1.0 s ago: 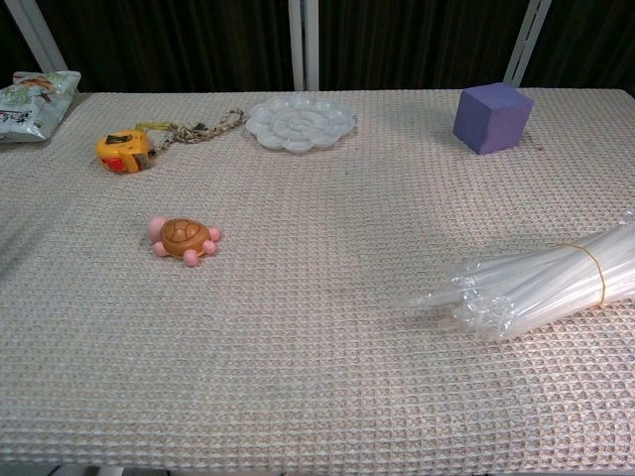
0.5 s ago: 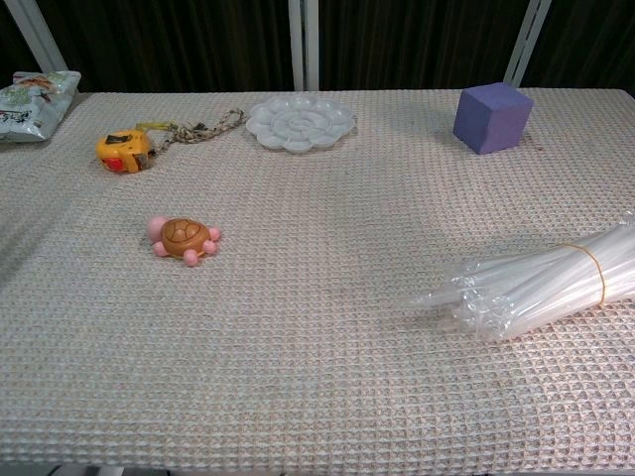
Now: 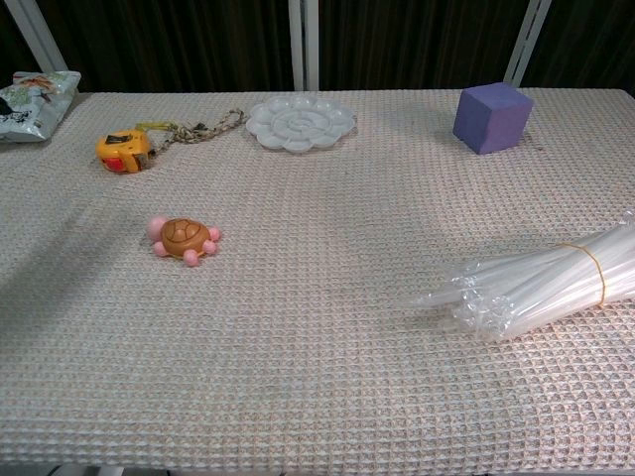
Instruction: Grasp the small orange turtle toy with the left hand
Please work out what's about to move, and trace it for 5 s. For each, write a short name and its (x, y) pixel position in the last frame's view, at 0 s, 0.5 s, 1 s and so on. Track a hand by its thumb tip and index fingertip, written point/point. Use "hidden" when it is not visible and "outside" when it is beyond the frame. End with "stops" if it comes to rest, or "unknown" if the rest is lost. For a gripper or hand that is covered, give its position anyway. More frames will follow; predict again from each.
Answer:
orange turtle toy: (184, 239) (184, 239) (184, 239) (176, 246) (169, 243) (164, 247) (153, 250) (147, 245) (162, 241) (155, 242) (147, 241)
left robot hand: outside (123, 266)/(181, 191) (161, 262)/(203, 209) (178, 259)/(199, 230) (180, 249)/(183, 232) (168, 263)/(189, 221) (160, 272)/(172, 226) (162, 262)/(153, 228) (161, 262)/(176, 221) (164, 254)/(167, 227) (168, 240)/(150, 225)

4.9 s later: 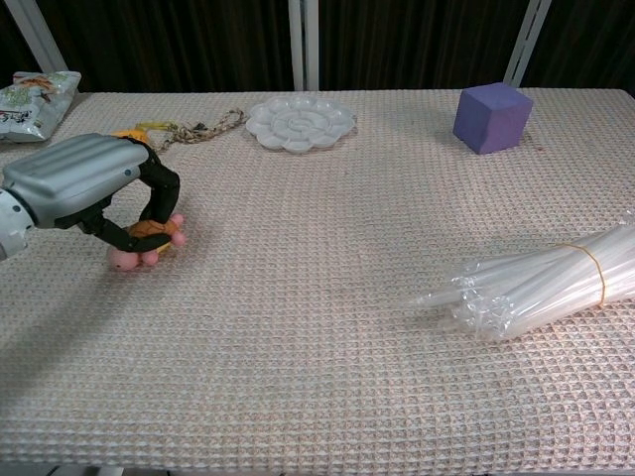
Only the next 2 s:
left robot hand: (171, 237)/(147, 224) (158, 251)/(158, 226) (141, 261)/(153, 223) stops

